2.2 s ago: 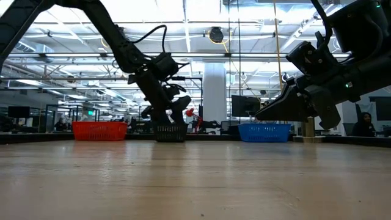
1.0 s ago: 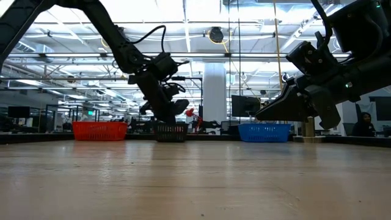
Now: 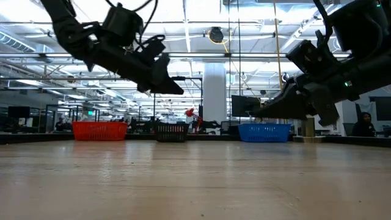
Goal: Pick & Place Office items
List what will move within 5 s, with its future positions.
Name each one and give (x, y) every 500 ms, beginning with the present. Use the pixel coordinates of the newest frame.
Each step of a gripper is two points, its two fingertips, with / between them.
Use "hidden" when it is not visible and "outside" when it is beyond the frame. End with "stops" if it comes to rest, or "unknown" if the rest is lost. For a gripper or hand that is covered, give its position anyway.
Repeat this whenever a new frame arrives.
robot's left gripper: (184, 92)/(184, 92) (180, 77)/(180, 77) (163, 59)/(163, 59) (116, 40)/(115, 40) (89, 42)/(88, 41) outside outside outside outside outside outside
robot's right gripper: (255, 123)/(256, 122) (251, 111)/(251, 110) (251, 114)/(251, 114) (252, 118)/(252, 118) (249, 100)/(249, 100) stops

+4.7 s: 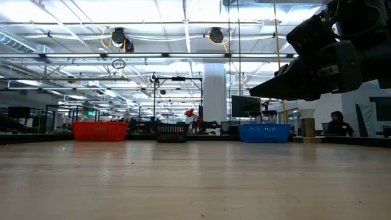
hourglass with blue sand: hidden hidden hidden (34, 76) (171, 106) (186, 115) (195, 121) stops
robot's left gripper: outside outside outside (39, 73)/(19, 70) (169, 103)/(170, 102) (194, 110)/(195, 111) (194, 114)/(195, 116) (193, 113)/(195, 115) (188, 69)/(188, 67) (174, 83)/(175, 80) (145, 87)/(145, 87)
robot's right gripper: (249, 101)/(249, 101) (249, 101)/(249, 101) (250, 102)/(250, 102) (250, 102)/(250, 102) (252, 109)/(252, 109) (252, 110)/(252, 110) (252, 111)/(252, 111) (252, 111)/(252, 111) (253, 114)/(253, 114) (248, 116)/(248, 116) (243, 120)/(243, 120)

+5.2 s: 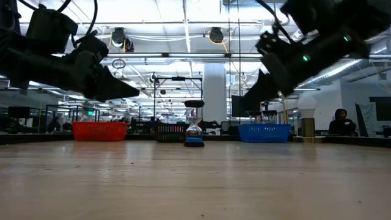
hourglass with blue sand: (194, 123) (194, 123) (194, 123) (194, 123) (196, 123) (208, 113) (249, 120) (260, 124) (261, 125) (259, 113) (257, 102)
robot's right gripper: (239, 111)/(240, 111) (228, 88)/(232, 90) (209, 97)/(219, 100) (187, 103)/(201, 106) (181, 116)/(193, 117) (196, 109)/(205, 110) (241, 119)/(250, 120) (246, 115)/(257, 115) (257, 119)/(266, 119) (259, 129)/(265, 128) (244, 96)/(252, 97)

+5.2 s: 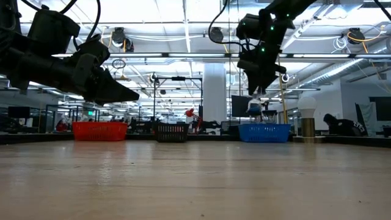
hourglass with blue sand: (256, 98) (256, 104) (255, 108) (255, 114) (255, 123) stops
robot's left gripper: (139, 97)/(139, 96) (139, 97)/(139, 97) (139, 97)/(139, 97) (139, 97)/(139, 97) (139, 98)/(139, 97) (139, 98)/(139, 97) (141, 97)/(141, 96) (167, 80)/(167, 79) (202, 100)/(202, 100) stops
robot's right gripper: (252, 101)/(260, 100) (254, 111)/(262, 110) (251, 109)/(259, 109) (251, 123)/(259, 122) (249, 123)/(258, 121) (255, 106)/(263, 104) (259, 112)/(260, 112) (254, 81)/(254, 81) (279, 96)/(279, 96) (286, 107)/(286, 107) (292, 99)/(293, 100)

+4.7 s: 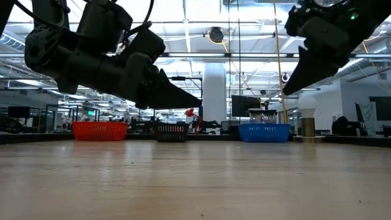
small black stapler: hidden hidden hidden hidden hidden hidden hidden (244, 123) (193, 134) (169, 139) (163, 144)
robot's left gripper: (200, 103)/(200, 103) (200, 102)/(200, 102) (200, 102)/(200, 102) (200, 102)/(200, 102) (200, 102)/(200, 102) (200, 102)/(200, 102) (171, 88)/(171, 87) (148, 96)/(148, 96) (146, 100)/(146, 100) stops
robot's right gripper: (285, 102)/(285, 102) (314, 102)/(314, 102) outside outside outside outside outside (250, 139)/(254, 139) (185, 137)/(195, 139) (169, 148)/(179, 149) (162, 147)/(167, 144)

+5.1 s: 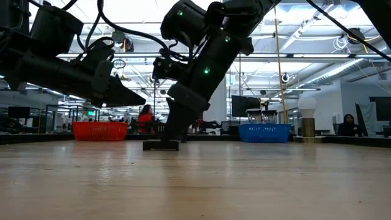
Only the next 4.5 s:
small black stapler: (161, 145) (161, 145) (161, 145) (161, 145) (161, 145) (161, 145) (160, 136) (143, 108) (113, 87) (101, 104)
robot's left gripper: (145, 102)/(146, 102) (145, 106)/(146, 106) (150, 93)/(150, 93) (164, 89)/(164, 87) (173, 109)/(173, 109) (166, 132)/(164, 135) (163, 146)/(161, 149) (147, 102)/(146, 103) (108, 83)/(112, 85) (100, 106)/(108, 107)
robot's right gripper: (161, 146)/(167, 141) (194, 110)/(194, 107) (251, 87)/(250, 87) (280, 83)/(279, 83) (280, 84)/(280, 84) (280, 85)/(280, 85) (280, 89)/(280, 89) stops

